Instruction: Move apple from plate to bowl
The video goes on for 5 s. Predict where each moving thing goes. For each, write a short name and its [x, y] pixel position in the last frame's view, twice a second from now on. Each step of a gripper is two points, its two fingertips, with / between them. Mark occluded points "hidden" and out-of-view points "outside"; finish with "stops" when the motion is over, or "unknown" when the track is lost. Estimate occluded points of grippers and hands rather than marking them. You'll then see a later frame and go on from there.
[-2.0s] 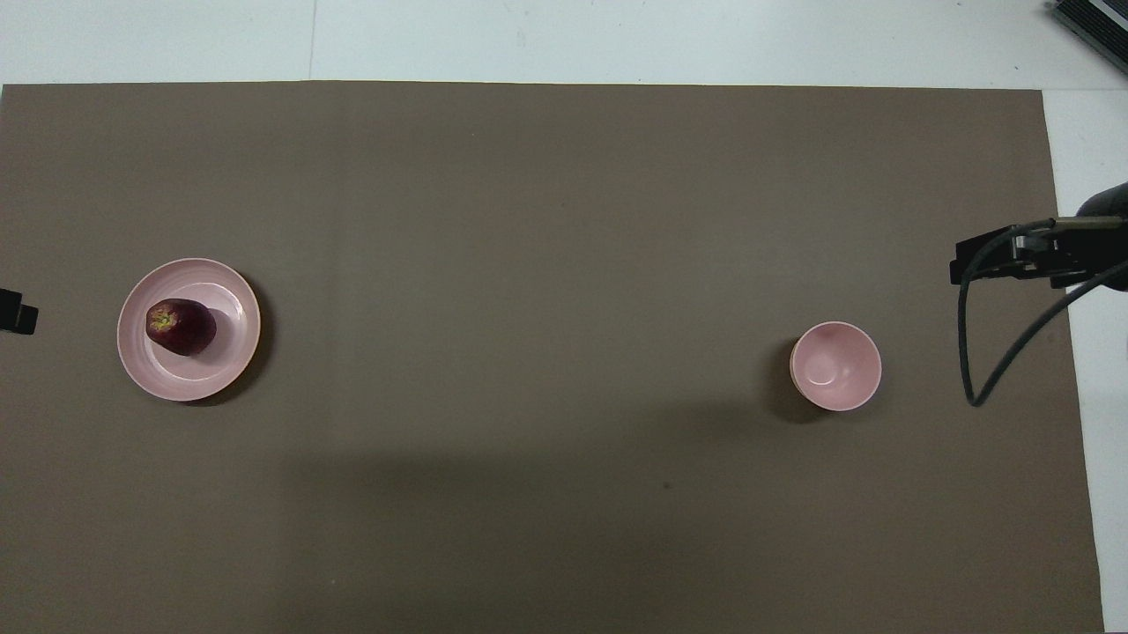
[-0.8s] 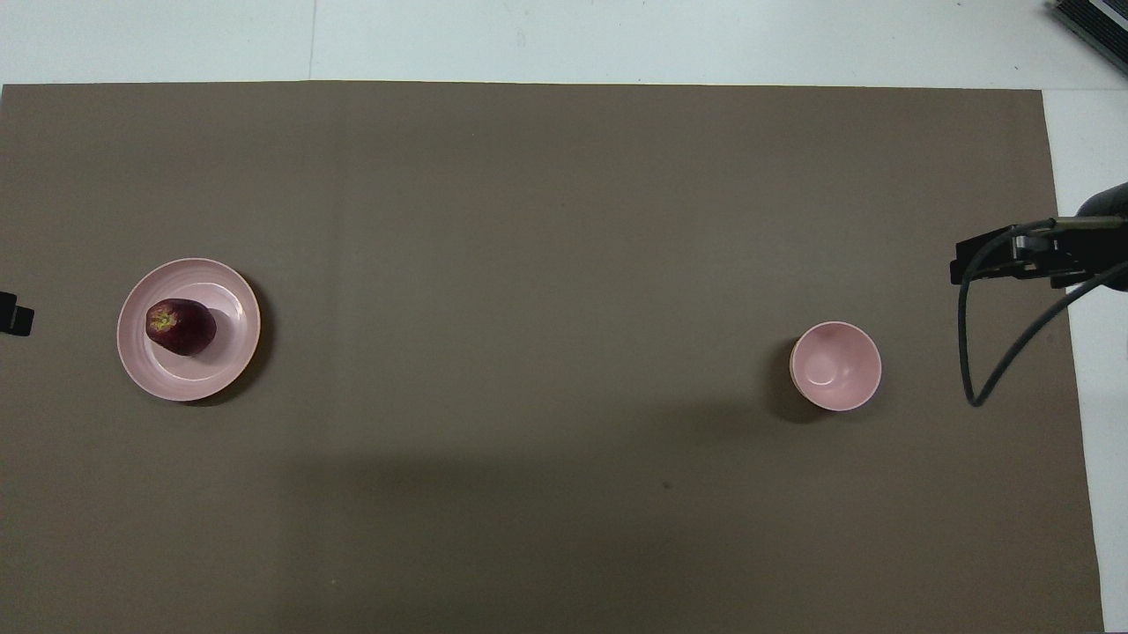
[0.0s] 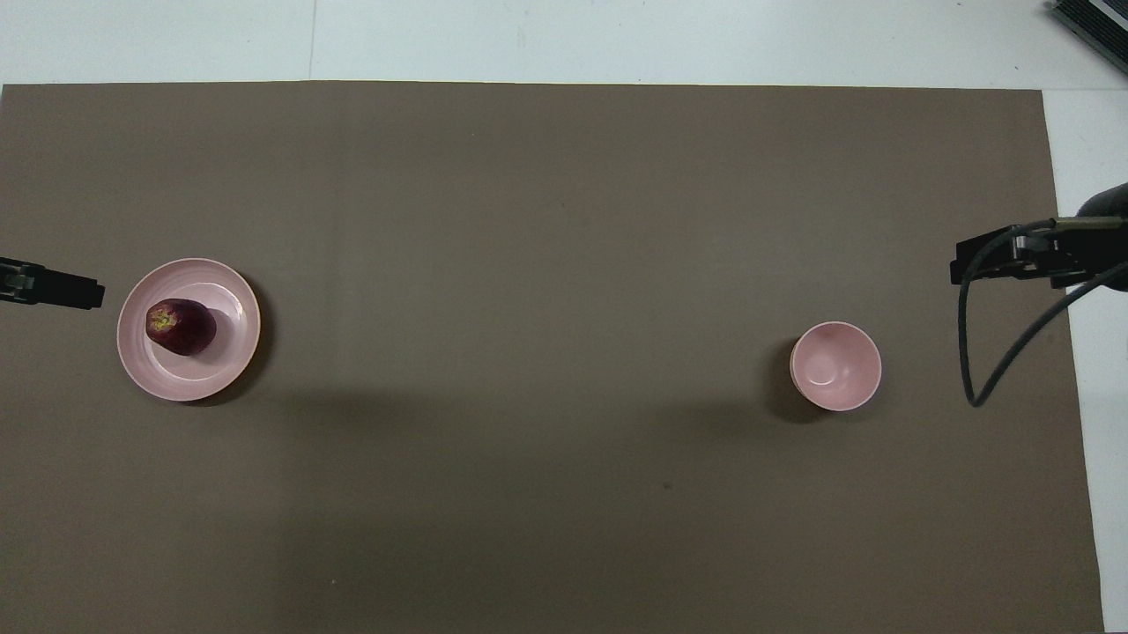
dark red apple: [180, 326] [180, 326] [180, 326] [179, 325] [178, 327] [220, 336] [387, 332] [486, 336] [522, 324] stops
robot's left gripper: [91, 293]/outside [134, 306]/[57, 289] [184, 316]/[119, 304] [205, 320]/[146, 309] [197, 313]/[153, 305] [224, 323]/[184, 318] [414, 322]/[374, 327] [516, 311]/[478, 319] [534, 303]/[497, 313] stops
robot's right gripper: [1054, 277]/[959, 273] [1054, 277]/[959, 273] [1054, 277]/[959, 273] [1054, 278]/[959, 273] [1054, 278]/[959, 273] [1047, 278]/[953, 275] [947, 296]/[866, 285] [794, 311]/[739, 262] [666, 312]/[637, 236] [580, 327]/[560, 244] [562, 335]/[541, 252]

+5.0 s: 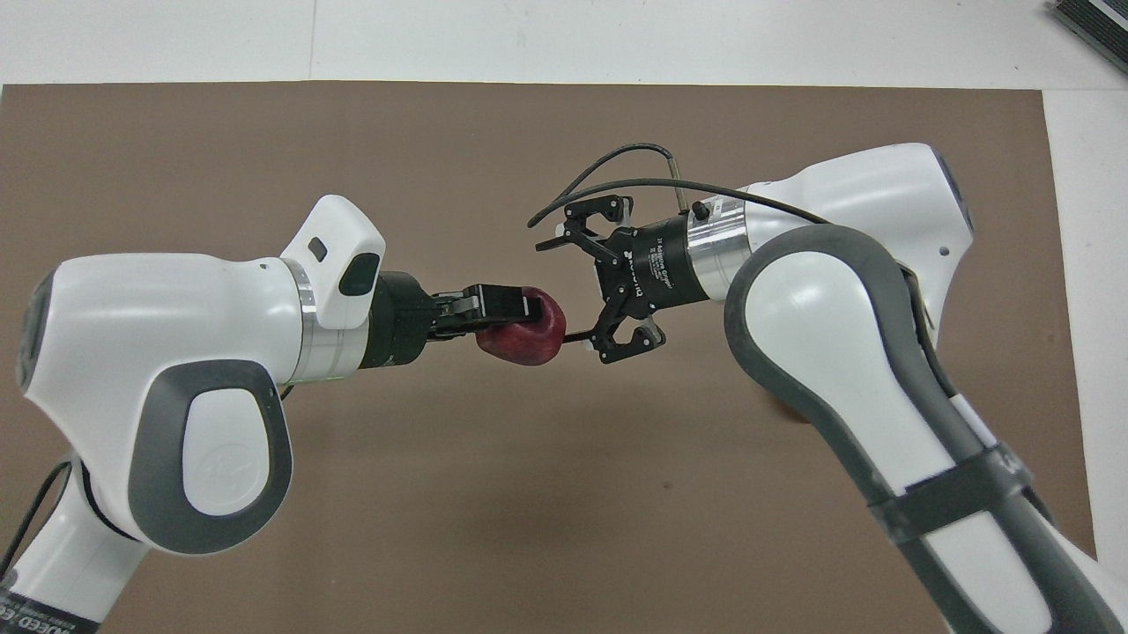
dark red apple: [520, 326] [513, 335] [523, 340] [521, 330] [518, 328] [518, 328] [541, 322] [633, 307] [764, 303] [827, 352] [834, 374]
robot's left gripper: [534, 305]/[496, 315] [527, 307]/[490, 318] [537, 311]/[498, 322] [535, 302]/[497, 314] [533, 298]/[495, 310] [533, 297]/[493, 310] [531, 293]/[471, 310] [509, 318]/[445, 327] [396, 333]/[322, 327] [326, 313]/[244, 303] [211, 290]/[116, 279]
robot's right gripper: [562, 335]/[542, 252] [548, 357]/[524, 274] [557, 368]/[528, 288] [553, 371]/[524, 290] [540, 364]/[518, 296] [538, 364]/[517, 298] [546, 362]/[525, 297] [652, 329]/[624, 274] [798, 308]/[758, 271] [857, 357]/[810, 332] [872, 376]/[824, 356]

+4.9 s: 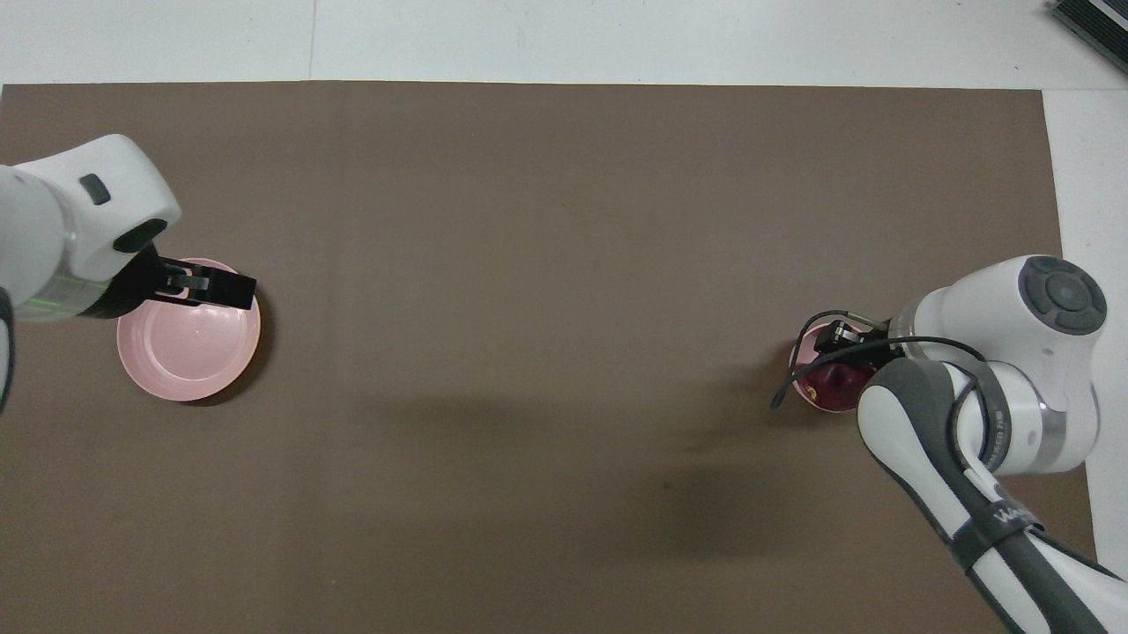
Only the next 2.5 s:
robot's left gripper: [242, 294]/[151, 282] [107, 295]/[5, 290] [92, 292]/outside [84, 289]/outside [72, 300]/outside [72, 300]/outside
robot's right gripper: [870, 378]/[823, 358] [902, 331]/[836, 314] [965, 295]/[885, 286] [1041, 314]/[946, 305] [1056, 301]/[958, 291] [1053, 275]/[956, 265]

